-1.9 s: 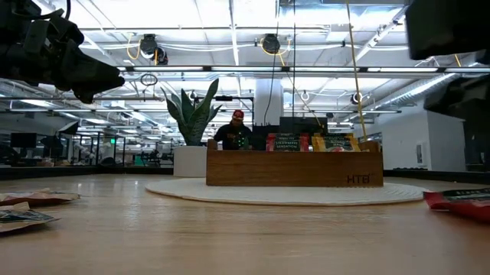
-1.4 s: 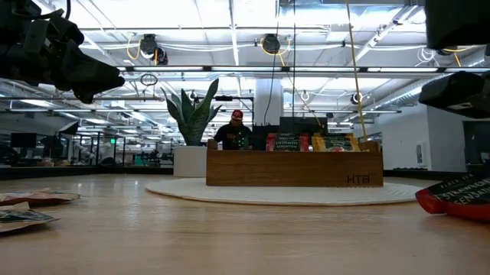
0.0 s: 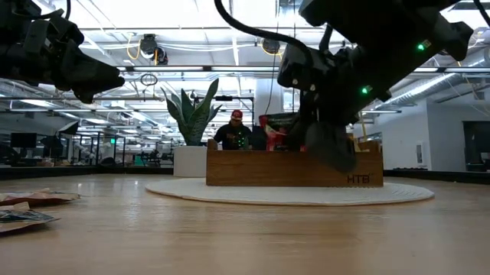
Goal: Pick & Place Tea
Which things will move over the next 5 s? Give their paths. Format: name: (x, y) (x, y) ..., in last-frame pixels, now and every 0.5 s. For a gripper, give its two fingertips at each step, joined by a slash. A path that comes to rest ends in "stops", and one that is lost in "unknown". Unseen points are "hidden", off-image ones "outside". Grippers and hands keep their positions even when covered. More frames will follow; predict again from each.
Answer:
red strawberry tea packet: (282, 132) (283, 138) (287, 148) (289, 156) (289, 156) (290, 156) (293, 154) stops
robot's right gripper: (285, 136)/(286, 135) (284, 138)/(285, 136) (285, 145)/(288, 136) (282, 96)/(284, 90) (296, 113)/(296, 113) (293, 163)/(293, 163) (287, 161)/(287, 161) (290, 129)/(290, 129) (395, 48)/(395, 48) (426, 17)/(426, 17) (449, 35)/(449, 35)

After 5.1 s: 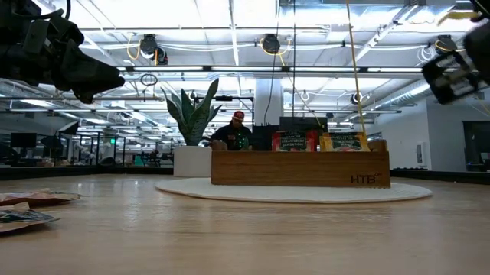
red strawberry tea packet: hidden hidden hidden hidden hidden hidden (463, 197) (463, 197) (463, 197) (468, 201) (453, 174)
red strawberry tea packet: hidden hidden hidden hidden hidden hidden (427, 187) (427, 187) (427, 187) (432, 187) (443, 187)
robot's right gripper: (476, 47)/(476, 47) outside outside outside outside outside (413, 88)/(410, 91) outside/(431, 29) outside outside outside

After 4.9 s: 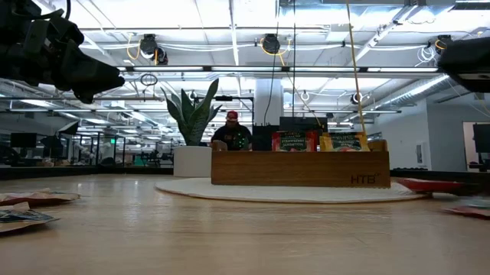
red strawberry tea packet: (476, 210) (361, 101) (294, 118) (292, 146) (290, 150) (291, 150) (291, 150) (291, 150) (291, 147) (301, 144) (299, 138)
red strawberry tea packet: (441, 187) (446, 188) (446, 188) (446, 188) (446, 188) (446, 188) (446, 188) (446, 188) (448, 188) (457, 188) (461, 188)
round white placemat: (293, 189) (293, 189) (293, 189) (293, 189) (293, 189) (293, 189) (293, 189) (293, 189) (293, 189) (311, 189) (317, 189)
robot's right gripper: outside (320, 45)/(320, 45) (280, 122)/(280, 122) (282, 144)/(283, 141) (274, 144)/(278, 136) (270, 89)/(275, 86) (276, 102)/(276, 102) (284, 140)/(284, 140) (290, 176)/(290, 176) (302, 165)/(302, 165) (286, 158)/(286, 158)

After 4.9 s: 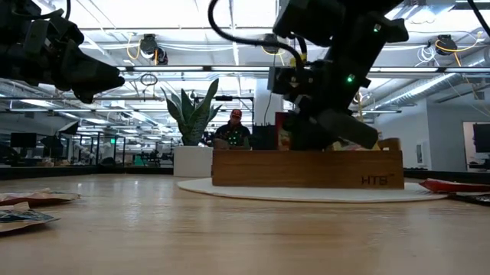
red strawberry tea packet: (299, 138) (296, 137) (296, 150) stops
red strawberry tea packet: (461, 188) (461, 188) (461, 188) (461, 188) (461, 188) (465, 189) (477, 190) (485, 187) (484, 185) (476, 181) (467, 181)
robot's right gripper: (289, 160)/(289, 160) (287, 159)/(287, 159) (288, 129)/(288, 129) outside (359, 87)/(346, 90) (434, 186)/(430, 183) outside (446, 166)/(446, 165) (477, 158)/(477, 158) outside (458, 189)/(458, 189)

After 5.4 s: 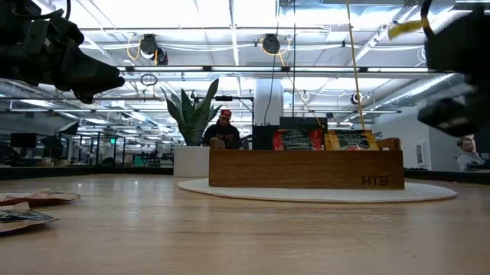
red strawberry tea packet: (298, 151) (298, 151) (298, 151) (298, 151) (298, 151) (298, 151) (290, 151) (279, 151) (267, 151) stops
red strawberry tea packet: hidden hidden hidden hidden hidden (455, 183) (446, 184) (438, 183) (428, 159) (345, 74) (278, 98)
wooden tea box: (306, 167) (306, 167) (306, 167) (306, 167) (306, 167) (306, 167) (298, 167) (286, 167) (271, 167) stops
round white placemat: (317, 189) (317, 189) (317, 189) (317, 189) (317, 189) (317, 189) (307, 189) (294, 188) (280, 189) stops
robot's right gripper: outside outside outside outside outside (426, 149)/(427, 149) (444, 164)/(446, 153) (447, 206)/(455, 197) (441, 184)/(443, 184) (321, 56)/(321, 56) (260, 100)/(261, 100)

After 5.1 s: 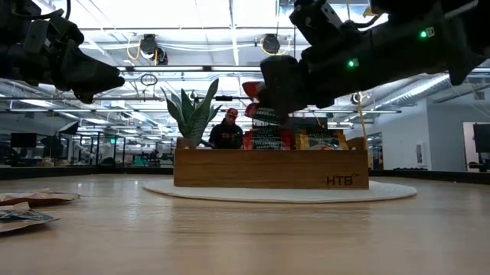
red strawberry tea packet: (264, 102) (262, 119) (260, 135) (256, 135) (262, 133) (264, 139) (260, 145) (260, 147) (261, 148) (262, 149) (267, 152)
robot's right gripper: (265, 96)/(266, 96) (266, 116)/(267, 116) (258, 133)/(260, 132) (254, 133)/(264, 129) (253, 132)/(263, 126) (258, 139)/(266, 128) (272, 121)/(282, 111) (249, 75)/(249, 74) (246, 112)/(246, 112) (251, 122)/(249, 120) (268, 134)/(265, 133)

